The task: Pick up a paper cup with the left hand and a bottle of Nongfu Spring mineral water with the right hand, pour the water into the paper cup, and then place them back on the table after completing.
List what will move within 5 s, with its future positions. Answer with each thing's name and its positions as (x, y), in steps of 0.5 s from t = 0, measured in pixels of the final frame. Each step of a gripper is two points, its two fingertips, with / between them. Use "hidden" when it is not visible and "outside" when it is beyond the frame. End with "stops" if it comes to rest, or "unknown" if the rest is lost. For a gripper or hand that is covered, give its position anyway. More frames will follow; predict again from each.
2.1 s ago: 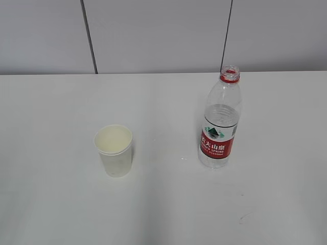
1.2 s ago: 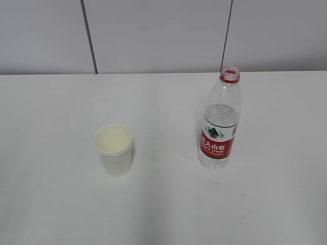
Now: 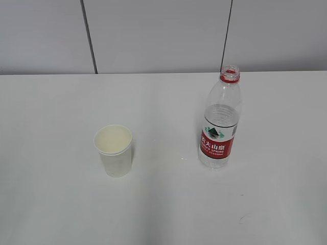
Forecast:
robot's left gripper: outside outside outside outside outside outside outside (16, 115)/(36, 119) (29, 129)/(48, 135) (48, 152)/(65, 161) (61, 149)/(81, 164)
robot's right gripper: outside outside outside outside outside outside outside outside (300, 118)/outside (275, 134)/(304, 119) (258, 140)/(285, 125)

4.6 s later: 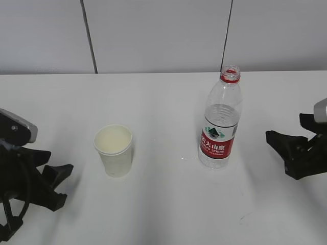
white paper cup: (115, 151) (115, 151) (115, 151) (114, 150) (114, 149) (113, 148) (111, 147) (110, 146) (111, 146) (120, 147) (129, 149)
clear water bottle with red label: (221, 120) (221, 120) (221, 120) (221, 120) (221, 120) (221, 120) (221, 120) (220, 120) (219, 118) (215, 111) (212, 105)
robot's left gripper: (53, 159)/(69, 169) (62, 148)/(85, 164) (90, 154)/(110, 169) (104, 140)/(123, 155) (107, 143)/(124, 156) (108, 143)/(123, 154) (108, 143)/(123, 154) (105, 142)/(120, 152) (106, 141)/(120, 151) (116, 138)/(129, 149) (125, 143)/(137, 156)
robot's right gripper: (270, 136)/(298, 121) (257, 139)/(283, 124) (250, 138)/(276, 123) (249, 136)/(274, 121) (246, 137)/(271, 121) (228, 148)/(249, 133) (223, 155)/(244, 144) (215, 138)/(234, 125) (207, 137)/(225, 125) (209, 132)/(222, 123) (205, 121)/(216, 108)

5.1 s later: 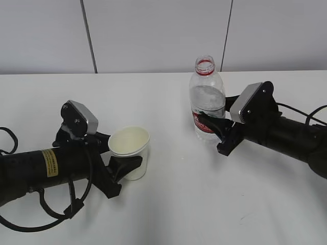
white paper cup: (130, 153) (135, 158) (139, 162) (143, 162) (147, 161) (148, 164) (149, 167) (149, 170) (149, 173) (149, 176) (151, 172)
clear water bottle with red label: (207, 100) (186, 91) (177, 91) (177, 95) (176, 100) (177, 101) (177, 103) (178, 104) (177, 104) (176, 104) (176, 100)
robot's left gripper: (127, 147)/(139, 160) (132, 151)/(143, 165) (137, 154)/(146, 171) (140, 156)/(148, 174) (146, 154)/(153, 172) (146, 158)/(153, 177) (147, 160)/(153, 179) (147, 160)/(153, 180) (147, 164)/(153, 183) stops
robot's right gripper: (201, 114)/(212, 101) (181, 105)/(188, 88) (183, 102)/(187, 84) (184, 102)/(185, 83) (184, 102)/(184, 84) (185, 102)/(184, 84) (185, 101)/(183, 85) (184, 99)/(182, 82) stops

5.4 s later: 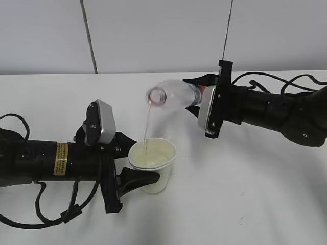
white paper cup: (153, 165) (135, 133) (131, 130) (131, 136) (132, 137) (130, 136) stops
clear water bottle with red label: (177, 94) (185, 81) (189, 95) (193, 116) (192, 121) stops
robot's left gripper: (151, 156)/(156, 174) (132, 122)/(142, 134) (130, 128)/(141, 139) (129, 132)/(140, 142) (130, 133)/(140, 143) (124, 130)/(139, 142) (112, 137)/(128, 151) (90, 140)/(108, 150) (50, 118)/(71, 126) (13, 109)/(37, 114) outside/(9, 104)
robot's right gripper: (184, 100)/(188, 82) (180, 95)/(191, 86) (182, 108)/(193, 101) (184, 133)/(195, 123) (185, 137)/(195, 126) (183, 141)/(198, 124) (195, 156)/(212, 141) (249, 156)/(276, 150) (280, 138)/(310, 138) (289, 119)/(317, 121) (305, 117)/outside

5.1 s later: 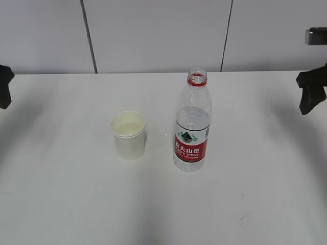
robot's left gripper: outside/(4, 98) outside outside outside outside stops
robot's right gripper: (308, 111)/outside (313, 98)/outside (315, 90)/outside outside outside outside stops

